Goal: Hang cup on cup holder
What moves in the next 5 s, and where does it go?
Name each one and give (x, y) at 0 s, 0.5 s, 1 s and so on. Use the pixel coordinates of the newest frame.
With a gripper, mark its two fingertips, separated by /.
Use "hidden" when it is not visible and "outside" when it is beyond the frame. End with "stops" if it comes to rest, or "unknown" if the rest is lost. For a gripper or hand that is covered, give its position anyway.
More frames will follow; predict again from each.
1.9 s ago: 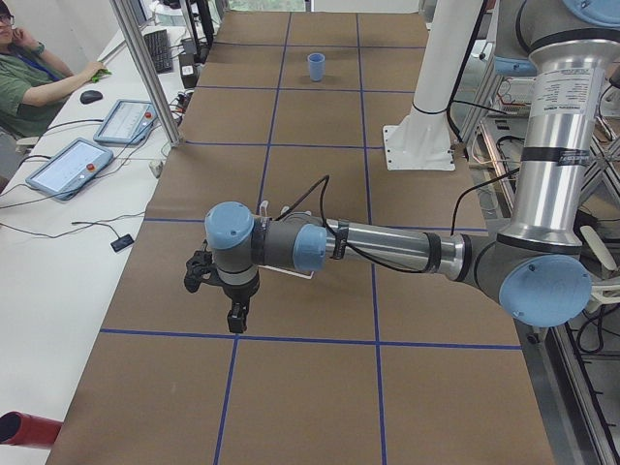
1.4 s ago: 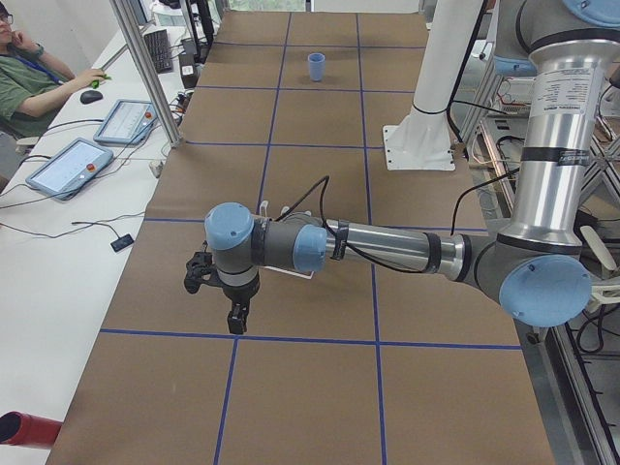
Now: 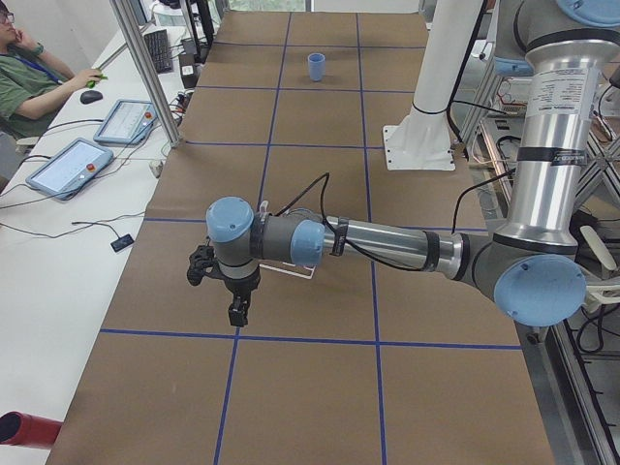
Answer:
light blue cup: (316, 67) (316, 67) (316, 67) (316, 67) (316, 67) (316, 67) (316, 67) (315, 67) (313, 66) (303, 64) (292, 61)
robot's left gripper: (243, 321)/(253, 289) (241, 321)/(252, 289) (242, 325)/(252, 292) (243, 328)/(253, 295) (243, 330)/(253, 297) (243, 331)/(252, 298) (242, 331)/(251, 298) (242, 331)/(251, 298) (241, 329)/(250, 296) (225, 308)/(235, 276) (214, 254)/(222, 224)
robot's right gripper: outside outside (302, 10)/(301, 4) (300, 35)/(300, 29) (306, 49)/(305, 42) (312, 57)/(311, 50) (315, 60)/(314, 53) (315, 62)/(314, 57) (313, 60)/(313, 59) (306, 57)/(305, 57) (290, 56)/(290, 57)

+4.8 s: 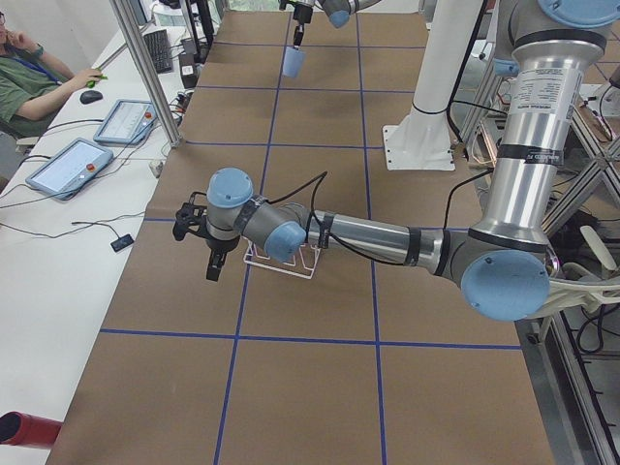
light blue cup: (293, 62) (292, 58) (296, 52) (309, 43) (319, 39) (330, 36) (333, 34) (335, 32) (337, 28) hidden hidden
robot's left gripper: (214, 278)/(224, 249) (220, 220)/(224, 191) (243, 160)/(241, 129) (277, 97)/(273, 67) (299, 69)/(295, 42) (310, 65)/(306, 39) (319, 61)/(315, 35) (323, 56)/(319, 30) (328, 51)/(324, 30) (333, 47)/(330, 27) (309, 55)/(307, 34)
robot's right gripper: (294, 56)/(294, 56) (289, 58)/(289, 58) (300, 54)/(300, 54) (314, 46)/(314, 46) (323, 45)/(322, 46) (330, 44)/(329, 45) (331, 44)/(331, 45) (331, 44)/(330, 45) (331, 41)/(330, 45) (328, 25)/(325, 48) (293, 26)/(291, 42)

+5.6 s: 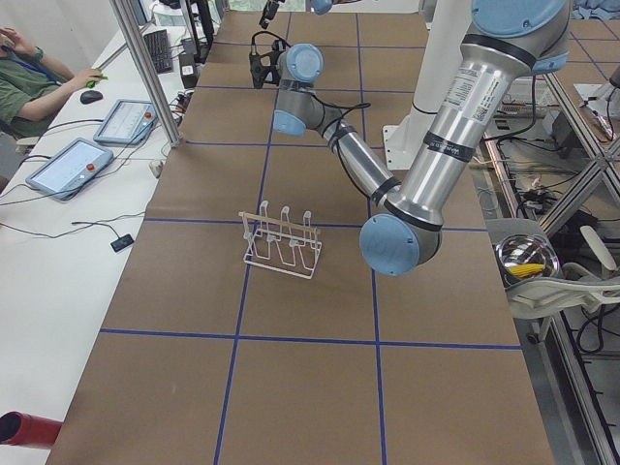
light blue cup: hidden hidden (263, 139) (261, 151) (259, 173) (260, 185) (261, 191) (262, 195) (266, 206) (268, 213) (268, 213)
robot's left gripper: (279, 80)/(276, 58) (261, 109)/(259, 88) (255, 132)/(256, 112) (252, 158)/(255, 140) (251, 179)/(255, 162) (248, 187)/(252, 171) (250, 192)/(254, 177) (254, 197)/(258, 182) (246, 202)/(251, 186) (243, 199)/(252, 180) (244, 224)/(252, 202)
robot's right gripper: (263, 29)/(261, 27) (265, 26)/(263, 17) (279, 23)/(277, 12) (289, 23)/(289, 14) stops

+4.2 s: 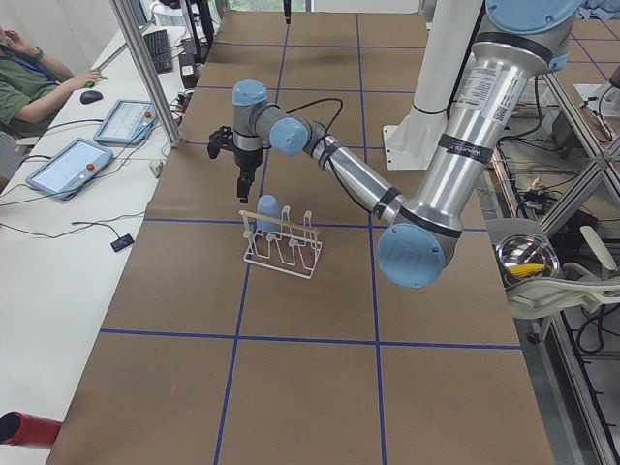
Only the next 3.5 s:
robot's left gripper: (244, 203)/(251, 183) (243, 207)/(251, 186) (241, 251)/(250, 225) (232, 313)/(243, 282) (250, 353)/(258, 318) (255, 350)/(260, 314) (256, 342)/(260, 306) (256, 342)/(260, 306)
robot's right gripper: (288, 24)/(288, 16) (289, 24)/(290, 16) (292, 21)/(294, 13) (297, 16)/(299, 9) stops

